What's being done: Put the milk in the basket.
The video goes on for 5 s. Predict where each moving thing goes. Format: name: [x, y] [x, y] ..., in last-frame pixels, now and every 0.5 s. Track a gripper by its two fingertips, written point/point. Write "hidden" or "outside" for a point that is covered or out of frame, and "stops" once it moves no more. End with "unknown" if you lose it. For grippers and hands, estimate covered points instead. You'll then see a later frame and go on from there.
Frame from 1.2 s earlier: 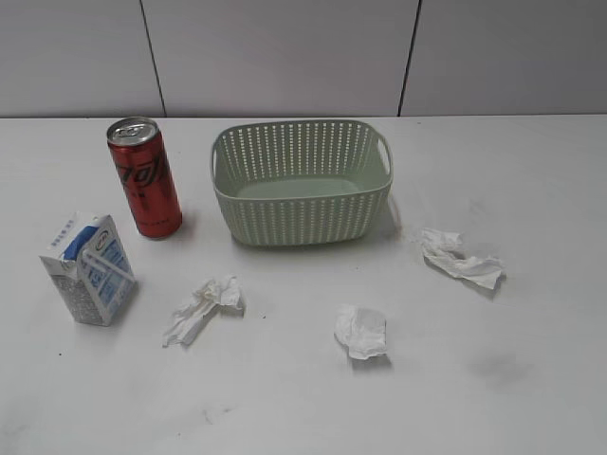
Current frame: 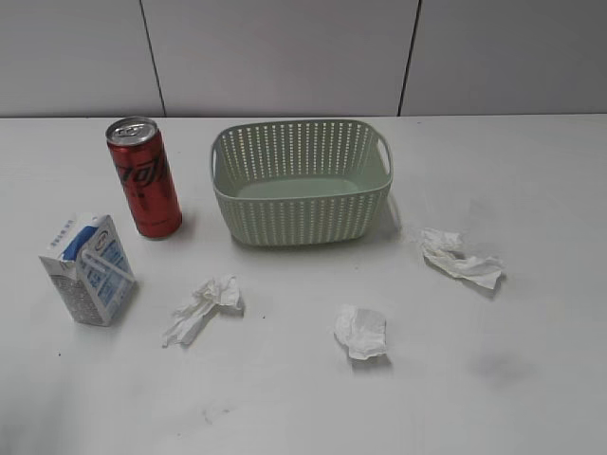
blue and white milk carton: [89, 270] [89, 270] [89, 270] [79, 275] [66, 282] [110, 66] [227, 89] [257, 178] [262, 181] stops
robot's left gripper: outside [22, 188]/[82, 202] [60, 250]/[116, 265] [80, 262]/[113, 271] [66, 268]/[92, 276] [110, 39]/[138, 41] [236, 78]/[260, 81] [259, 172]/[282, 178] [251, 149]/[297, 159] [135, 9]/[195, 20] outside/[29, 56]

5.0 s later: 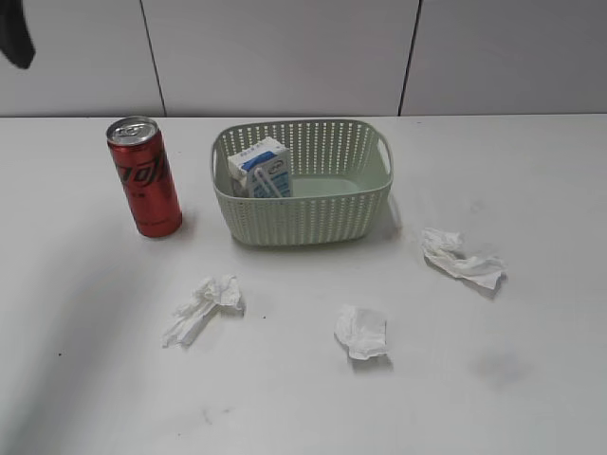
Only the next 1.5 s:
robot's left gripper: outside/[18, 67] outside outside outside

